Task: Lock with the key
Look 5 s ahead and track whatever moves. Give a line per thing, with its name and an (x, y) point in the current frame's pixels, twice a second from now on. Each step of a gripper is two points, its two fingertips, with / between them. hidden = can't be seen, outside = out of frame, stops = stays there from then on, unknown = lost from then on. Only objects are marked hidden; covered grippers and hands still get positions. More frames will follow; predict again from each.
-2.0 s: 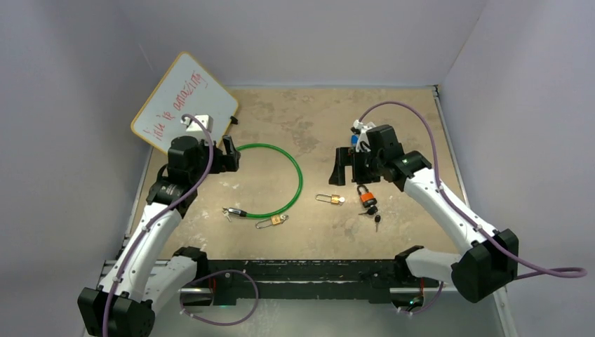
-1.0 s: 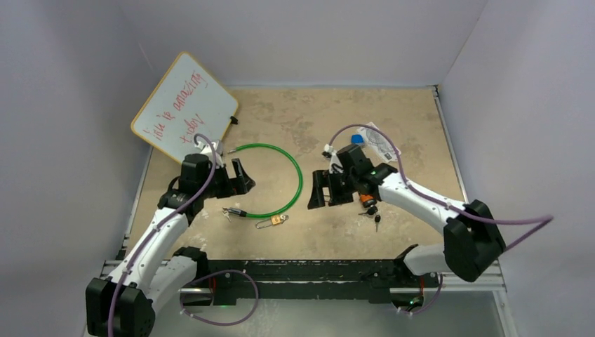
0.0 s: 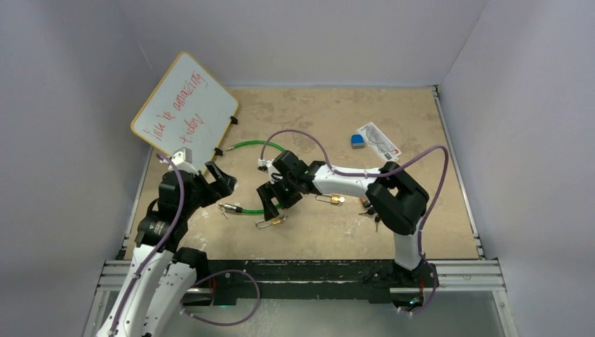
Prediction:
brass long-shackle padlock: (271, 222) (271, 222) (268, 223) (268, 224) (269, 224) hidden hidden hidden (284, 197) (293, 208) (289, 215)
small silver keys: (284, 218) hidden hidden hidden hidden (272, 236) hidden hidden hidden (310, 224) (308, 228)
robot's left gripper: (211, 189)/(234, 179) (204, 191)/(228, 179) (203, 190)/(227, 179) (202, 190)/(227, 179) (198, 194)/(223, 181) (196, 195)/(220, 180) (195, 196)/(219, 180) (197, 195)/(221, 180) (242, 177)/(259, 183) (268, 182)/(274, 201) (277, 197)/(277, 211)
robot's right gripper: (266, 218)/(281, 207) (270, 224)/(281, 209) (268, 234)/(274, 218) (276, 247)/(283, 230) (273, 221)/(293, 212) (266, 228)/(283, 222) (270, 227)/(280, 224) (271, 228)/(277, 224) (287, 205)/(291, 200) (298, 217)/(299, 212) (297, 221)/(297, 216)

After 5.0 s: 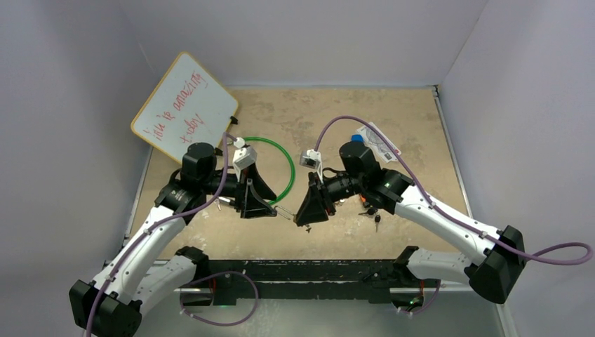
brass long-shackle padlock: (289, 215) (289, 214) (288, 214) (288, 206) (288, 204) (287, 204) (286, 203) (283, 201) stops
small silver keys: (308, 228) (305, 226) (304, 225) hidden (302, 218) (302, 218) (301, 217) (298, 216) (297, 214) stops
robot's left gripper: (277, 197)/(277, 211) (282, 206)/(281, 211) (281, 204)/(281, 206) (282, 198)/(282, 200) (281, 195)/(282, 199) (280, 193)/(281, 195) (280, 193)/(280, 195) stops
robot's right gripper: (297, 221)/(297, 216) (294, 219)/(294, 215) (293, 218)/(293, 213) (292, 221)/(292, 213) (291, 215)/(291, 214) (291, 214)/(291, 213) (290, 213)/(290, 212) (286, 212)/(287, 211) (285, 210)/(285, 210) (283, 209)/(284, 209) (281, 207)/(282, 207)

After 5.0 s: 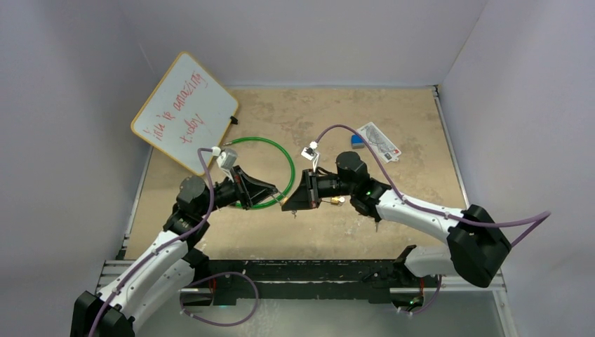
brass long-shackle padlock: (280, 198) (279, 194) (285, 187) (285, 186) (281, 191) (278, 190) (276, 193) stops
robot's left gripper: (278, 190)/(278, 191) (277, 186)/(279, 189) (269, 177)/(278, 181) (278, 177)/(280, 181) (281, 178)/(282, 180) (282, 181)/(282, 182) stops

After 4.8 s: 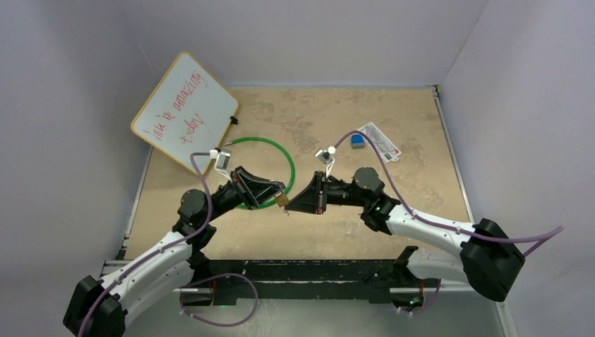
brass long-shackle padlock: (279, 195) (279, 195) (280, 206) (279, 221) (278, 229) stops
small silver keys: (286, 211) (293, 214) (302, 214) (304, 217) (303, 221) (301, 223) (293, 230) (287, 237) stops
robot's left gripper: (283, 183)/(284, 183) (283, 181)/(283, 182) (285, 194)/(286, 194) (287, 214)/(288, 214) (283, 222)/(284, 222) (276, 218)/(284, 218) (266, 215)/(279, 215) (266, 220)/(280, 220) (269, 220)/(281, 220) (264, 209)/(278, 209) (260, 210)/(274, 210)
robot's right gripper: (285, 206)/(285, 206) (291, 218)/(291, 218) (302, 212)/(302, 212) (305, 216)/(305, 216) (303, 222)/(303, 222) (300, 223)/(300, 223) (294, 233)/(294, 233) (286, 235)/(286, 235) (288, 228)/(294, 230) (313, 194)/(333, 193) (318, 197)/(338, 191)

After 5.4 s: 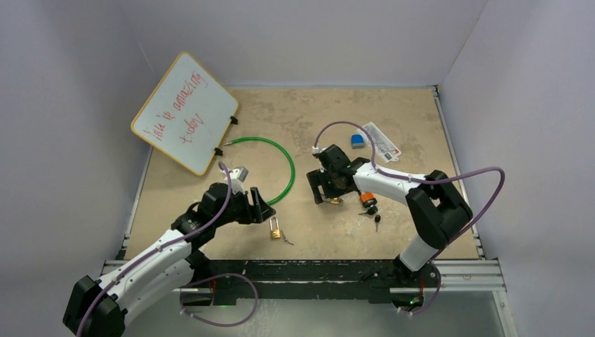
brass long-shackle padlock: (329, 198) (327, 200) (326, 199) (325, 200) (310, 208) (296, 217) (294, 222) (294, 220) stops
small silver keys: (341, 202) (335, 208) (333, 211) (332, 213) (320, 222) (308, 231) (306, 235) (306, 233) (307, 230) hidden (308, 229)
robot's left gripper: (260, 210)/(274, 210) (260, 211)/(274, 211) (260, 211)/(274, 211) (260, 210)/(274, 211) (262, 205)/(276, 206) (277, 188)/(286, 201) (286, 207)/(288, 215) (288, 211)/(288, 213) (288, 208)/(289, 209) stops
robot's right gripper: (317, 200)/(336, 193) (315, 206)/(331, 200) (320, 209)/(331, 203) (325, 206)/(329, 204) (313, 205)/(315, 204) (300, 225)/(302, 222) stops

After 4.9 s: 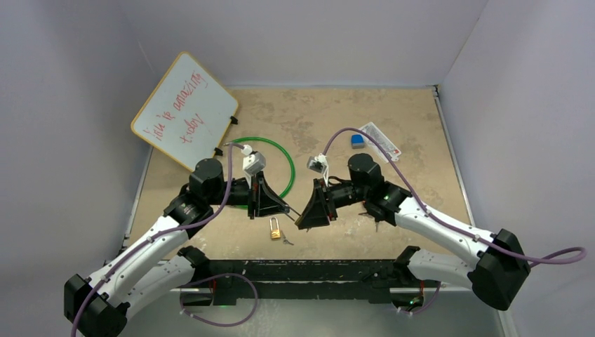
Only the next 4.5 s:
brass long-shackle padlock: (294, 216) (294, 216) (293, 214) (292, 215) (289, 215) (287, 213) (285, 206) (284, 194) (284, 196) (282, 200)
small silver keys: (308, 229) (309, 230) (306, 229) (303, 228) (300, 227) (298, 226) (295, 220) (293, 211) (293, 213) (291, 216)
robot's left gripper: (289, 206)/(289, 207) (289, 205)/(289, 207) (290, 204)/(290, 205) (289, 204)/(289, 204) (287, 204)/(288, 205) (286, 204)/(287, 204) (282, 200)/(284, 202) (277, 190)/(279, 192) (281, 185)/(282, 188) (284, 186)/(284, 188)
robot's right gripper: (298, 227)/(298, 223) (299, 225)/(299, 225) (298, 223)/(298, 222) (293, 222)/(293, 222) (291, 221)/(291, 221) (289, 218)/(289, 218) (286, 212)/(286, 212) (286, 202)/(286, 202) (286, 205)/(286, 205) (284, 208)/(284, 208)

